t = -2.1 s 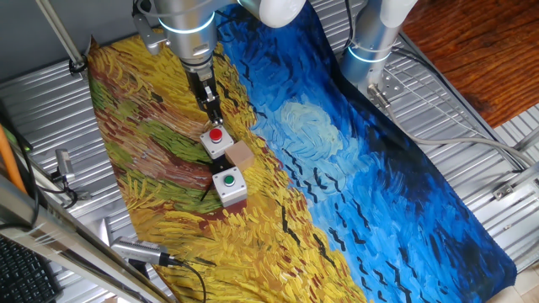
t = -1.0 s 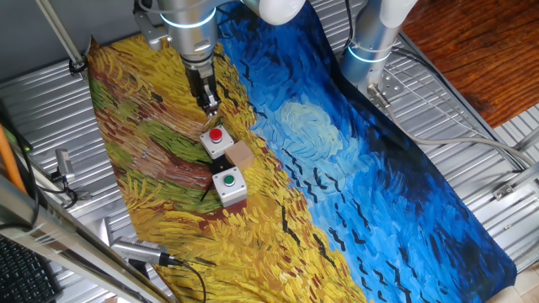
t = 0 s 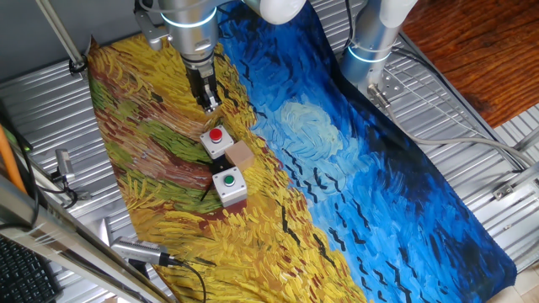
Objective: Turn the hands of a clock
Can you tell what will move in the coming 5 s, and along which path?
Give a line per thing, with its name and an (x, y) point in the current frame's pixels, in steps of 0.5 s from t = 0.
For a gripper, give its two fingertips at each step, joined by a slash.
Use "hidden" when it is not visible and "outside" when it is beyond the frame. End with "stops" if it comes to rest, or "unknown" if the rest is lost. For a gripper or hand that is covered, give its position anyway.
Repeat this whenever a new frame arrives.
gripper: (208, 112)/(208, 112) (208, 112)/(208, 112) (208, 112)/(208, 112) (208, 112)/(208, 112) (208, 112)/(208, 112) (206, 111)/(206, 111) (206, 111)/(206, 111) (196, 119)/(196, 119) (184, 133)/(184, 133) (184, 133)/(184, 133) (188, 149)/(188, 149)

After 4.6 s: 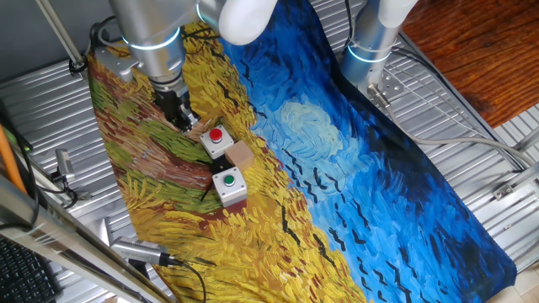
gripper: (185, 134)/(185, 134) (184, 161)/(184, 161) (182, 168)/(182, 168) (182, 167)/(182, 167) (182, 168)/(182, 168) (193, 179)/(193, 179) (204, 188)/(204, 188) (204, 188)/(204, 188) (206, 194)/(206, 194) (210, 199)/(210, 199) (211, 202)/(211, 202)

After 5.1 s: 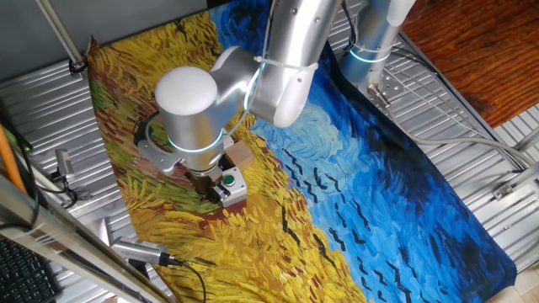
long black clock hand: (207, 189) (207, 189) (207, 189) hidden hidden hidden hidden hidden (207, 178) (206, 173) (206, 173)
gripper: (211, 201)/(211, 201) (211, 201)/(211, 201) (211, 201)/(211, 201) (209, 207)/(209, 207) (209, 207)/(209, 207) (209, 206)/(209, 206) (207, 206)/(207, 206) (203, 200)/(203, 200) (196, 185)/(196, 185) (194, 182)/(194, 182) (195, 189)/(195, 189)

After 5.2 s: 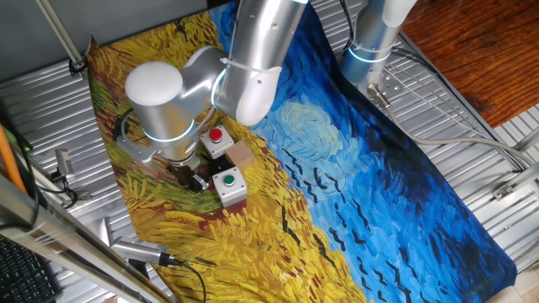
long black clock hand: (206, 173) (206, 173) (206, 173) (206, 173) (206, 172) (206, 170) (207, 168) (207, 163) stops
gripper: (195, 193)/(195, 193) (195, 193)/(195, 193) (192, 186)/(192, 186) (191, 187)/(191, 187) (190, 185)/(190, 185) (191, 179)/(191, 179) (193, 176)/(193, 176) (194, 169)/(194, 169) stops

